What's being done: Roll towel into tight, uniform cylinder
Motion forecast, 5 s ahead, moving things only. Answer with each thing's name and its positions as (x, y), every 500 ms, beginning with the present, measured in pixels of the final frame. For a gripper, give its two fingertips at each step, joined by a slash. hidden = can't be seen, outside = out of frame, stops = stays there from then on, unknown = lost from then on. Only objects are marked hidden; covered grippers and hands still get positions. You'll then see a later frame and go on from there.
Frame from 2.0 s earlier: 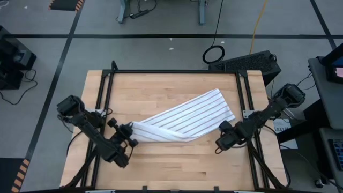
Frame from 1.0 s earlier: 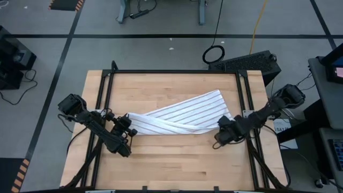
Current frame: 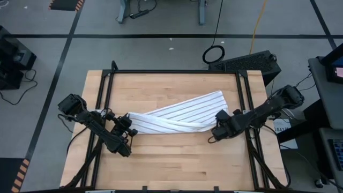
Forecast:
robot's right gripper: (224, 121)/(224, 121) (233, 122)/(233, 122) (230, 123)/(230, 122) (224, 135)/(229, 131) (227, 132)/(233, 129) (222, 129)/(231, 125) (226, 126)/(233, 123) (236, 124)/(236, 124) (236, 130)/(237, 128) (229, 139)/(235, 131) (239, 132)/(240, 131)

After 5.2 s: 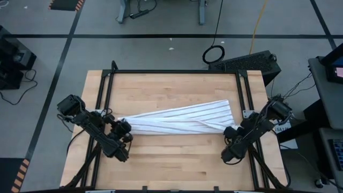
white striped towel: (184, 120) (181, 121) (178, 122) stops
robot's left gripper: (124, 118)/(124, 119) (129, 130)/(129, 130) (125, 135)/(125, 136) (129, 133)/(130, 133) (133, 131)/(133, 132) (135, 130)/(135, 130) (133, 134)/(133, 135) (141, 139)/(142, 140) stops
robot's right gripper: (242, 129)/(242, 129) (225, 140)/(228, 133) (198, 133)/(199, 128) (192, 128)/(193, 124) (197, 125)/(198, 121) (198, 115)/(198, 111) (210, 137)/(212, 134) (228, 131)/(230, 126) (230, 132)/(231, 128) (228, 133)/(231, 131) (228, 133)/(233, 131)

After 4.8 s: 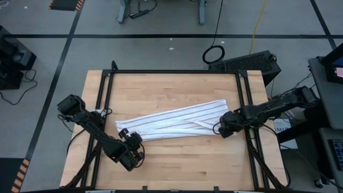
white striped towel: (177, 123) (177, 123) (177, 125) (179, 128) (180, 132) (180, 134) (180, 135) (179, 136) (178, 139) stops
robot's left gripper: (140, 140)/(140, 141) (139, 141)/(139, 142) (135, 146)/(135, 147) (131, 148)/(131, 149) (128, 146)/(128, 147) (128, 144)/(128, 145) (128, 144)/(128, 145) (129, 147)/(129, 148) (128, 154)/(128, 154) (128, 153)/(128, 154) (130, 146)/(130, 147)
robot's right gripper: (228, 133)/(233, 131) (229, 133)/(231, 131) (230, 136)/(230, 136) (235, 142)/(235, 142) (240, 146)/(240, 146) (240, 149)/(241, 148) (238, 151)/(240, 148) (210, 139)/(212, 136) (201, 146)/(202, 140) (179, 144)/(179, 138) (211, 146)/(210, 140)

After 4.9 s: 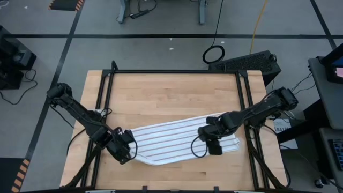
robot's left gripper: (130, 148)/(130, 148) (127, 144)/(127, 144) (125, 142)/(125, 142) stops
robot's right gripper: (208, 144)/(208, 138) (226, 148)/(225, 142) (233, 156)/(231, 148) (236, 156)/(236, 149) (236, 156)/(235, 150) (234, 155)/(234, 152) (236, 158)/(236, 158) (236, 161)/(235, 158) (234, 167)/(233, 161) (236, 167)/(235, 162) (237, 165)/(236, 159)

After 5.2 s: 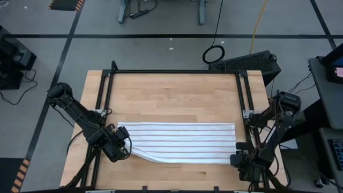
white striped towel: (180, 142) (181, 141) (182, 141) (183, 143) (184, 145) (185, 148) (185, 152) (183, 146) (184, 151) stops
robot's left gripper: (125, 142)/(125, 142) (124, 142)/(124, 143) (124, 142)/(124, 142) (124, 142)/(124, 142) (123, 144)/(123, 145) (126, 147)/(126, 148) (124, 152)/(125, 153) (121, 140)/(122, 140) (126, 152)/(126, 153) (123, 150)/(124, 151) (126, 147)/(127, 148)
robot's right gripper: (236, 166)/(235, 160) (240, 163)/(240, 157) (240, 163)/(239, 157) (238, 162)/(238, 162) (242, 165)/(242, 165) (243, 163)/(243, 163) (242, 171)/(242, 171) (240, 156)/(240, 156) (241, 160)/(241, 160) (248, 155)/(248, 155) (244, 153)/(244, 153)

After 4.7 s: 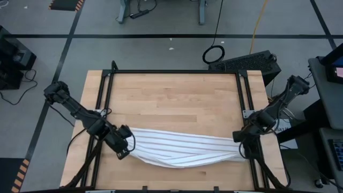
white striped towel: (185, 148) (185, 152) (185, 153) (183, 151) (180, 149) (180, 148) (182, 157) (181, 164) stops
robot's left gripper: (125, 146)/(126, 147) (127, 163)/(127, 163) (124, 151)/(125, 152) (126, 147)/(126, 148) (125, 149)/(125, 149) (121, 151)/(121, 151) (115, 171)/(116, 172) (118, 169)/(118, 170) (118, 174)/(119, 175) (120, 171)/(121, 172) (121, 168)/(122, 169)
robot's right gripper: (246, 154)/(246, 154) (246, 160)/(246, 160) (244, 150)/(244, 150) (239, 144)/(239, 144) (236, 139)/(236, 139) (238, 139)/(238, 139) (252, 157)/(252, 157) (247, 157)/(247, 157) (248, 158)/(248, 158) (245, 154)/(245, 154) (243, 152)/(243, 152)

